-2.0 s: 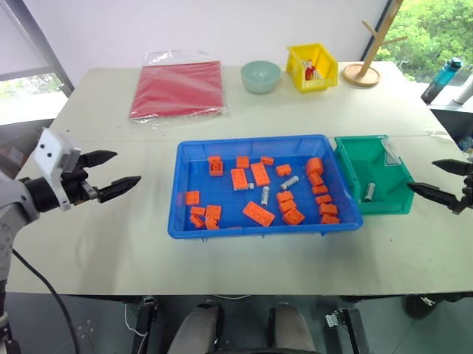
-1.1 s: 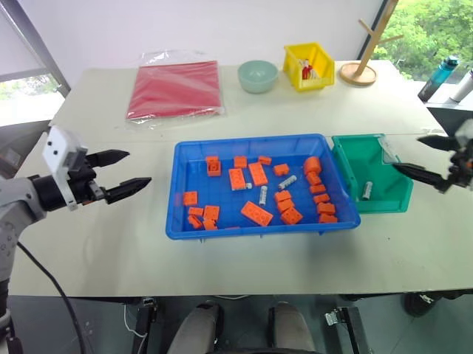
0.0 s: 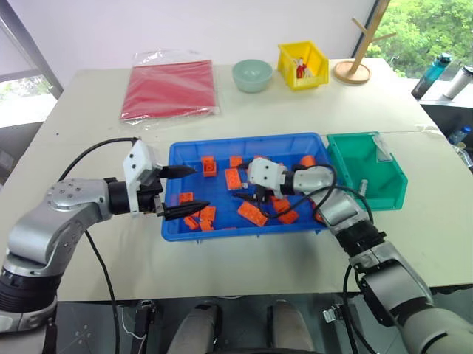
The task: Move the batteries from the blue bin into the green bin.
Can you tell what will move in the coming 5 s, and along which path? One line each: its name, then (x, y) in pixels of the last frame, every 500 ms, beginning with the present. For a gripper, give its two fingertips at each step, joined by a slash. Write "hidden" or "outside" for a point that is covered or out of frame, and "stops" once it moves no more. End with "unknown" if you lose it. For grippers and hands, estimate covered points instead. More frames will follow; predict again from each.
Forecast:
grey battery: (239, 187) (236, 187) hidden (234, 187) (234, 190) (296, 145) (331, 163) (358, 176) hidden hidden hidden
long orange brick: (233, 178) (217, 167) (192, 190) (191, 192) (191, 192) (199, 194) stops
left gripper: (197, 170)/(211, 203) (194, 167)/(210, 198) (197, 165)/(210, 198) (201, 164)/(215, 198) (202, 165)/(217, 199) (207, 175)/(220, 209) (211, 171)/(224, 205) (214, 167)/(224, 202) (209, 169)/(221, 203) (207, 168)/(220, 203) (208, 162)/(220, 198)
right gripper: (236, 167)/(231, 195) (222, 168)/(219, 174) (198, 171)/(194, 195) (236, 180)/(234, 202) (234, 185)/(233, 194) (299, 143)/(294, 151) (332, 132)/(318, 145) (332, 128)/(314, 147) (282, 164)/(273, 190) (267, 177)/(260, 204) (264, 183)/(258, 207)

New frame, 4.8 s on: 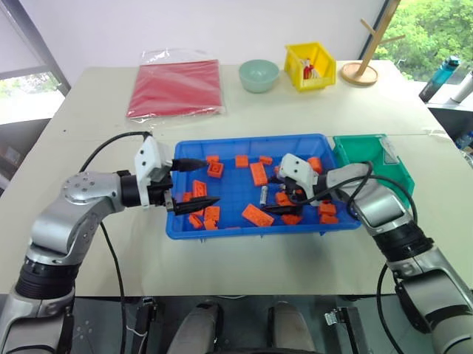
grey battery: (264, 195) (256, 193) (244, 193) (237, 193) (225, 195) (208, 198) (202, 198) (203, 197) (203, 197) (205, 196) (304, 155)
long orange brick: (200, 192) (197, 192) (197, 192) (197, 193) (196, 194) (195, 194) (192, 195) (191, 194) (189, 193) (189, 192) (194, 191)
left gripper: (209, 163)/(220, 198) (207, 162)/(220, 197) (207, 161)/(220, 195) (204, 170)/(216, 204) (200, 176)/(212, 210) (200, 175)/(211, 209) (198, 177)/(208, 212) (196, 175)/(207, 209) (194, 172)/(205, 206) (192, 170)/(204, 204) (197, 171)/(209, 205)
right gripper: (266, 180)/(259, 209) (261, 187)/(255, 204) (262, 184)/(255, 198) (249, 185)/(237, 199) (239, 186)/(224, 197) (230, 184)/(214, 194) (213, 190)/(197, 203) (211, 189)/(199, 202) (209, 189)/(201, 201) (210, 189)/(204, 199) (307, 152)/(301, 160)

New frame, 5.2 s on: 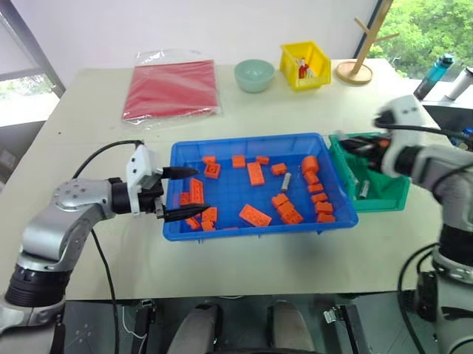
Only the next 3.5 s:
grey battery: (343, 139) hidden hidden hidden hidden (359, 198) stops
grey battery: (286, 182) (287, 182) (287, 181) (287, 181) (287, 181) (335, 133) (372, 182) (367, 181)
grey battery: (364, 189) (367, 193) (370, 198) hidden hidden (372, 201) stops
left gripper: (199, 172)/(211, 206) (204, 172)/(216, 207) (208, 173)/(221, 208) (204, 175)/(217, 209) (201, 171)/(217, 206) (200, 169)/(215, 203) (201, 167)/(214, 199) (169, 153)/(183, 184)
right gripper: (346, 138)/(339, 144) (337, 148)/(326, 163) (299, 156)/(284, 182) (291, 169)/(282, 193) (288, 171)/(282, 190) (338, 125)/(321, 141) (383, 142)/(356, 158) (418, 163)/(401, 192)

